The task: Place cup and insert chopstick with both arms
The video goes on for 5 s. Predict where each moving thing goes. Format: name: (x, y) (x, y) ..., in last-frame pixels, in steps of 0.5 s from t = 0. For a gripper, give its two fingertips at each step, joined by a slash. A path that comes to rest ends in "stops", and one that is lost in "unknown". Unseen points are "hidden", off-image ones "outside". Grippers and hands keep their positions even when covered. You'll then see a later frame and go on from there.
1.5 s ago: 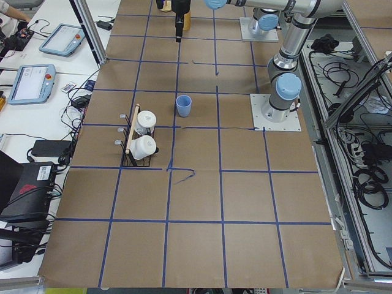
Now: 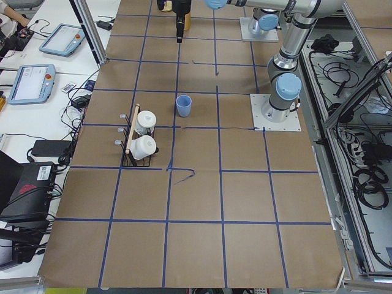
light blue cup: (184, 105) (184, 105) (184, 105) (184, 105) (184, 105) (184, 105) (185, 106) (181, 97) (176, 79) (172, 62) (168, 53)
robot's left gripper: (180, 43)/(180, 31) (180, 42)/(180, 30) (180, 47)/(180, 34) (180, 77)/(180, 64) (184, 107)/(185, 93) (187, 114)/(187, 101) (187, 114)/(186, 108) (184, 103)/(184, 102) (179, 74)/(179, 74) (175, 58)/(175, 58) (171, 56)/(171, 55)
robot's right gripper: outside outside outside outside outside (175, 1)/outside (173, 4)/outside (173, 4)/(174, 1) (173, 3)/(174, 0) (174, 2)/(174, 1) outside

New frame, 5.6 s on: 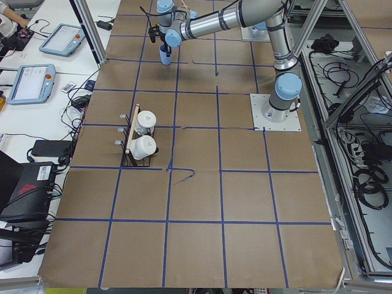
pink chopstick: (183, 3) hidden hidden hidden hidden hidden (159, 30) (160, 33) (160, 37) (160, 40) (160, 44)
robot's left gripper: (168, 57)/(168, 56) (162, 52)/(161, 46) (151, 50)/(152, 37) (164, 49)/(165, 36) (174, 49)/(176, 37) (176, 52)/(178, 39) (178, 54)/(180, 41) stops
robot's right gripper: outside outside outside outside (155, 5)/(155, 5) (154, 10)/(154, 10) (152, 14)/(152, 13) (153, 17)/(154, 16) (154, 20)/(155, 19) (154, 20)/(158, 15) (164, 5)/outside

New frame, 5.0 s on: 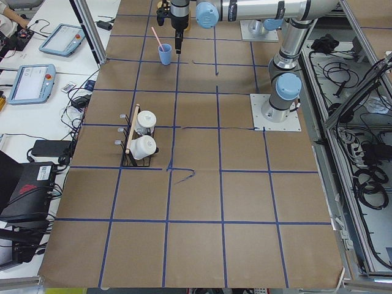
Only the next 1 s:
robot's right gripper: (166, 4)/outside outside outside

